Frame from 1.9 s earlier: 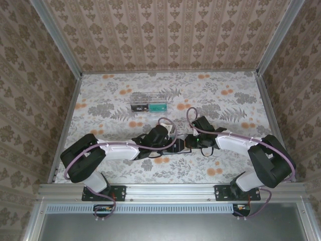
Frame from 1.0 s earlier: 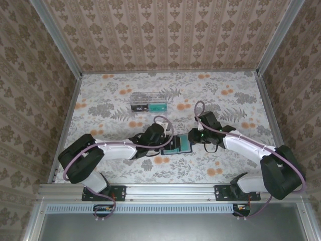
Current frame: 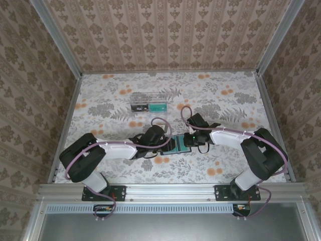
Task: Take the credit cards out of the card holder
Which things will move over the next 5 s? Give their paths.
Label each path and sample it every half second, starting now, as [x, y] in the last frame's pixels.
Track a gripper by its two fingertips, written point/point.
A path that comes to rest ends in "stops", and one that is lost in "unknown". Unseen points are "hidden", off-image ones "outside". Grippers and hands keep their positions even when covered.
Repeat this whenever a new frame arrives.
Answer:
teal credit card: [184, 143] [183, 143] [182, 143] [181, 143] [181, 143] [175, 144] [170, 144] [161, 138] hidden hidden hidden
robot's left gripper: [170, 144]/[174, 144] [174, 144]/[177, 144] [173, 145]/[176, 145] [173, 145]/[175, 145] [173, 145]/[173, 144] [169, 145]/[169, 145] [164, 144]/[164, 144] [157, 140]/[158, 140] [150, 121]/[150, 121] [155, 118]/[155, 118] [155, 111]/[155, 111]
robot's right gripper: [185, 143]/[186, 143] [185, 143]/[186, 143] [184, 143]/[185, 143] [182, 144]/[183, 144] [182, 144]/[183, 144] [182, 143]/[183, 143] [182, 143]/[183, 143] [184, 137]/[189, 137] [192, 127]/[208, 126] [198, 127]/[214, 126] [199, 129]/[216, 128]

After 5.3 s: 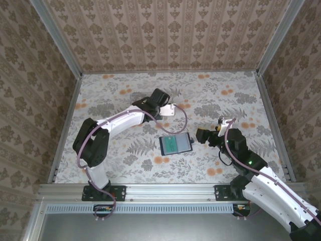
robot's left gripper: [156, 108]/[156, 108] [157, 108]/[157, 108] [155, 106]/[156, 108] [155, 101]/[155, 106] [152, 96]/[154, 103] [132, 99]/[149, 106] [136, 130]/[146, 129] [157, 143]/[159, 143] [165, 143]/[166, 143] stops
robot's right gripper: [199, 128]/[215, 128] [199, 129]/[215, 128] [198, 129]/[215, 128] [198, 129]/[215, 128] [198, 129]/[214, 128] [188, 132]/[199, 130] [177, 138]/[184, 136] [179, 140]/[182, 139] [182, 142]/[185, 142] [187, 141]/[190, 140] [186, 139]/[188, 139]

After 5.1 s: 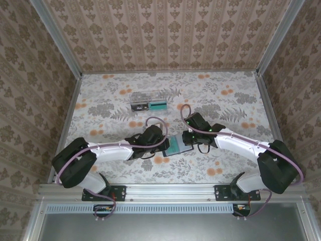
robot's right gripper: [184, 139]/[186, 139] [175, 142]/[177, 142] [175, 144]/[178, 144] [176, 145]/[178, 145] [177, 144]/[177, 144] [179, 144]/[179, 144] [178, 143]/[179, 143] [175, 141]/[177, 142] [175, 144]/[178, 144] stops

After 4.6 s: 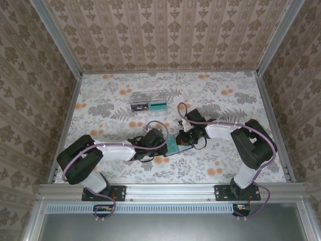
teal credit card: [172, 145] [172, 145] [173, 144] [173, 144] [175, 143] [177, 142] [179, 142] [187, 137] [184, 123] [170, 113] hidden
robot's left gripper: [165, 149]/[165, 149] [165, 149]/[165, 149] [164, 149]/[164, 149] [164, 149]/[164, 149] [164, 149]/[164, 149] [164, 149]/[164, 149] [164, 149]/[164, 149] [163, 149]/[163, 149] [152, 141]/[158, 140] [119, 138]/[133, 135] [112, 144]/[127, 140]
robot's right gripper: [176, 144]/[176, 144] [177, 144]/[177, 144] [178, 143]/[179, 143] [176, 143]/[178, 143] [175, 144]/[178, 145] [179, 143]/[179, 143] [183, 141]/[183, 141] [189, 136]/[189, 136] [189, 124]/[189, 124] [170, 114]/[170, 114] [160, 111]/[160, 111]

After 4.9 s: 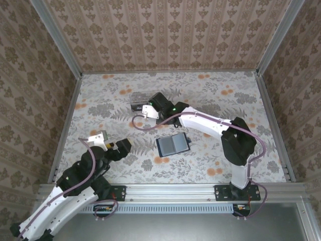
dark card holder wallet: [174, 145] [174, 145] [174, 145] [174, 145] [174, 145] [174, 145] [174, 145] [174, 145] [169, 146] [164, 148] [163, 148]
robot's left gripper: [113, 144]/[128, 140] [110, 146]/[125, 142] [109, 147]/[124, 143] [107, 148]/[123, 144] [107, 149]/[122, 145] [107, 149]/[122, 145] [112, 148]/[127, 144] [131, 146]/[144, 143] [140, 147]/[153, 145] [148, 148]/[157, 146] [151, 149]/[159, 147]
robot's right gripper: [160, 112]/[160, 112] [158, 107]/[158, 107] [159, 105]/[159, 105] [160, 106]/[160, 106] [159, 105]/[159, 99] [158, 100]/[159, 95] [165, 97]/[169, 91] [180, 129]/[187, 126] [182, 143]/[187, 142] [175, 146]/[180, 146] [175, 146]/[179, 146]

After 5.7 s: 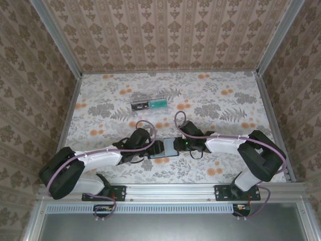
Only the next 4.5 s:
dark card holder wallet: [163, 148] [165, 148] [168, 148] stops
robot's left gripper: [154, 148]/[162, 147] [165, 144]/[173, 143] [164, 144]/[172, 143] [165, 144]/[169, 143] [166, 146]/[170, 145] [167, 147]/[170, 146] [168, 147]/[171, 146] [169, 147]/[169, 147] [171, 146]/[171, 146] [168, 146]/[168, 146]
robot's right gripper: [175, 146]/[179, 146] [176, 146]/[180, 146] [183, 146]/[188, 146] [181, 144]/[183, 144] [181, 147]/[181, 147] [179, 146]/[180, 146] stops

